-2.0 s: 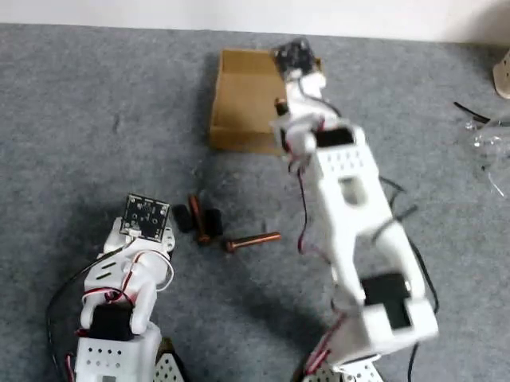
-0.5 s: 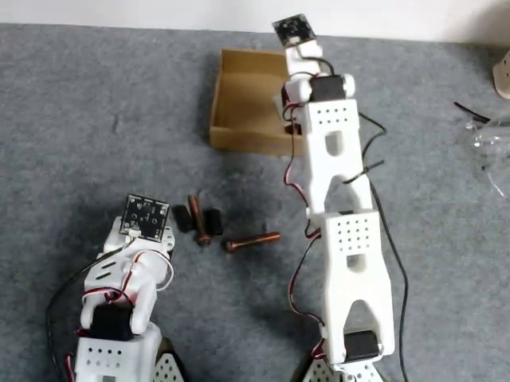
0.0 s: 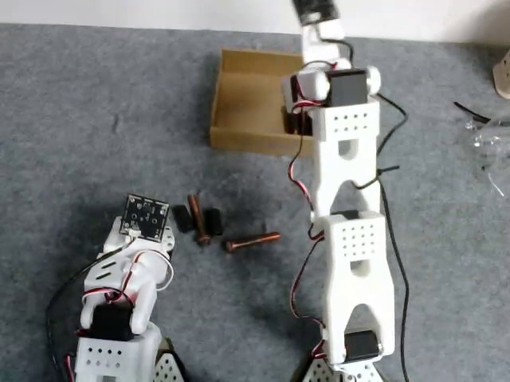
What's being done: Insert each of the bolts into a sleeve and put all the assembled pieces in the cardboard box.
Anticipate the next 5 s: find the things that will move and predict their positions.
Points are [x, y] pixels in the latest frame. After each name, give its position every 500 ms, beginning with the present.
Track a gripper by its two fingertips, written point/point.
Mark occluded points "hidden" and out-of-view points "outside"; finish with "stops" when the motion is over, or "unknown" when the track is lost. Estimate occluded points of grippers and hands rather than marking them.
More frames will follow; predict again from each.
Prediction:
black sleeve: [213, 222] hidden hidden hidden hidden hidden hidden hidden hidden [316, 242] [318, 243]
left gripper: [156, 211]/[161, 212] [146, 207]/[151, 207] [136, 202]/[140, 203] [131, 201]/[136, 201] [131, 201]/[136, 201] [131, 201]/[136, 201] [131, 201]/[136, 201] [131, 201]/[136, 202] [130, 204]/[135, 205] stops
right gripper: [293, 112]/[312, 111] [259, 160]/[278, 153] [224, 207]/[243, 196] [208, 227]/[226, 214] [203, 228]/[222, 216] [206, 227]/[221, 217] [205, 223]/[218, 214] [218, 217]/[231, 209] [255, 217]/[268, 212] [294, 234]/[308, 230] [312, 241]/[325, 238]

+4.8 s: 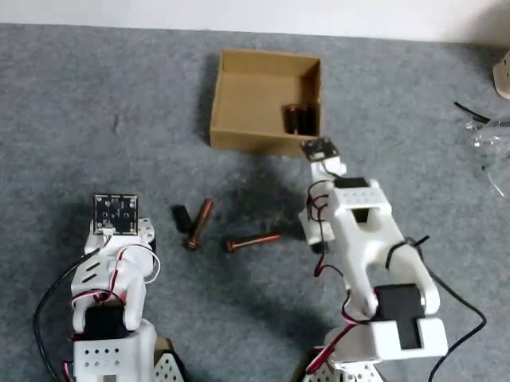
black sleeve: [318, 243] [320, 244] [323, 244] [323, 244] [323, 244] hidden hidden [326, 228] [337, 223] [349, 219] [357, 216]
left gripper: [130, 207]/[135, 208] [130, 207]/[135, 208] [130, 207]/[135, 208] [130, 207]/[135, 208] [130, 207]/[135, 208] [130, 207]/[135, 208] [130, 207]/[135, 208] [130, 207]/[135, 208] [152, 187]/[156, 190] [210, 187]/[214, 195] [213, 204]/[217, 214]
right gripper: [312, 241]/[325, 238] [312, 243]/[327, 240] [313, 245]/[331, 241] [314, 241]/[330, 238] [322, 232]/[336, 229] [336, 206]/[349, 204] [328, 215]/[341, 212] [321, 224]/[333, 221] [330, 220]/[343, 218] [341, 215]/[356, 214] [349, 213]/[364, 212]

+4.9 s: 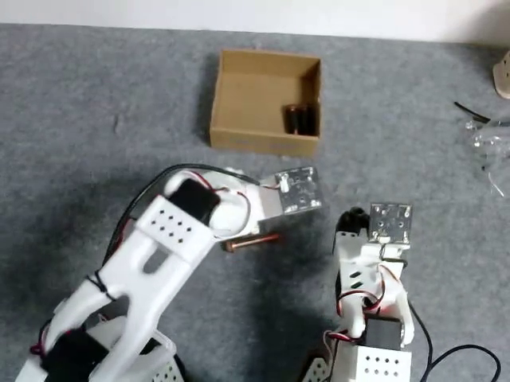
copper bolt: hidden [200, 225] [200, 225] [200, 225] [200, 225] [198, 224] [183, 220] [167, 216] [152, 211] [146, 199] [143, 193]
left gripper: [217, 203]/[218, 213] [190, 214]/[205, 222] [186, 219]/[204, 227] [188, 220]/[208, 228] [190, 220]/[206, 228] [192, 221]/[203, 227] [176, 217]/[184, 224] [160, 212]/[164, 221] [144, 206]/[146, 217] [137, 194]/[139, 206] [130, 190]/[138, 197]

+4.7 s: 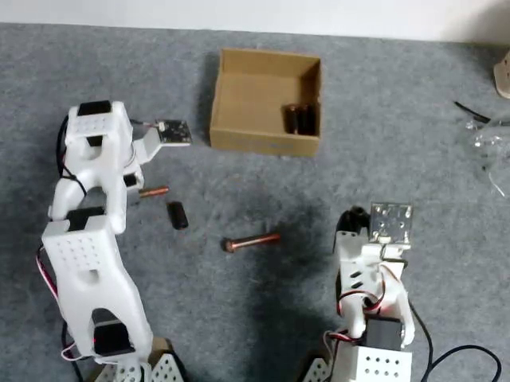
copper bolt: [143, 193] [143, 193] [143, 193] [142, 193] [142, 192] [142, 194] [127, 147] [73, 85] [72, 122] [85, 182] [159, 164]
black sleeve: [357, 216] [357, 216] [357, 216] [357, 215] [357, 215] [357, 214] [357, 214] [357, 214] [357, 215] [357, 216] [312, 217]
left gripper: [134, 189]/[136, 201] [127, 191]/[139, 192] [121, 194]/[142, 183] [124, 196]/[146, 181] [134, 198]/[150, 184] [143, 201]/[152, 190] [126, 152]/[134, 144] [73, 96]/[83, 89] [74, 133]/[84, 126] [89, 192]/[101, 185] [159, 170]/[174, 165]
right gripper: [349, 213]/[364, 212] [349, 213]/[364, 212] [349, 213]/[364, 212] [349, 212]/[364, 211] [349, 211]/[364, 211] [349, 211]/[364, 210] [349, 211]/[364, 210] [349, 211]/[364, 210] [349, 212]/[364, 211] [349, 213]/[364, 212] [302, 216]/[317, 212]

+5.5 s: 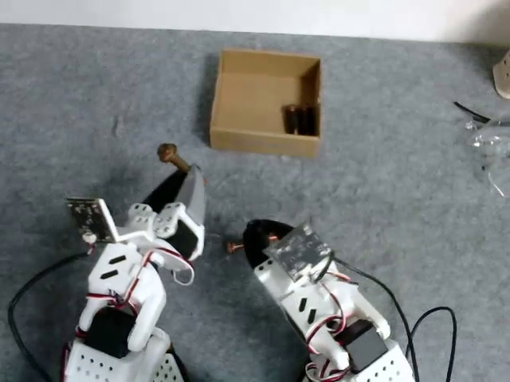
copper bolt: [182, 165] [205, 173] [210, 179] [220, 190] [217, 194] [214, 190] [210, 186] [217, 191] [224, 195] [230, 200] [239, 211]
black sleeve: [259, 232] [245, 227] [242, 227] [243, 226] [243, 222] [243, 222] [242, 222] [244, 222] [246, 222] stops
left gripper: [182, 171]/[196, 165] [203, 178]/[217, 174] [208, 184]/[222, 179] [218, 195]/[233, 192] [214, 200]/[228, 198] [212, 197]/[227, 193] [208, 190]/[222, 186] [214, 195]/[228, 191] [220, 200]/[235, 197] [226, 205]/[240, 201] [226, 205]/[251, 205]
right gripper: [247, 228]/[258, 221] [233, 224]/[244, 215] [231, 224]/[241, 216] [232, 223]/[243, 214] [233, 219]/[244, 210] [233, 219]/[244, 210] [231, 219]/[243, 209] [233, 219]/[245, 209] [235, 218]/[246, 209] stops

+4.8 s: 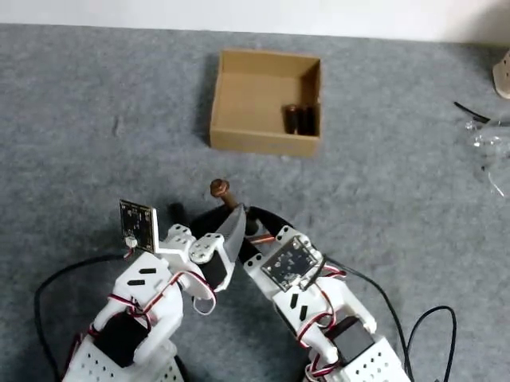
copper bolt: [232, 203] [249, 223] [249, 224] [256, 221] [266, 215] [280, 204] [289, 190] [298, 176] [299, 122] [310, 83] hidden
black sleeve: [249, 223] [248, 222] [248, 222] [254, 219] [265, 213] [279, 202] [288, 189] [298, 176] [299, 126] [310, 84] hidden
left gripper: [228, 207]/[242, 204] [223, 202]/[265, 206] [182, 186]/[214, 176] [178, 188]/[182, 186] [178, 189]/[183, 189] [177, 188]/[182, 188] [173, 186]/[178, 185] [170, 183]/[174, 183] [168, 182]/[173, 181] [167, 178]/[172, 178] [167, 175]/[172, 175]
right gripper: [238, 218]/[250, 209] [236, 219]/[249, 209] [234, 219]/[248, 208] [241, 215]/[255, 205] [251, 208]/[267, 199] [267, 198]/[283, 190] [277, 186]/[293, 179] [287, 174]/[303, 168] [289, 126]/[305, 121] [302, 88]/[316, 85] [293, 97]/[307, 94]

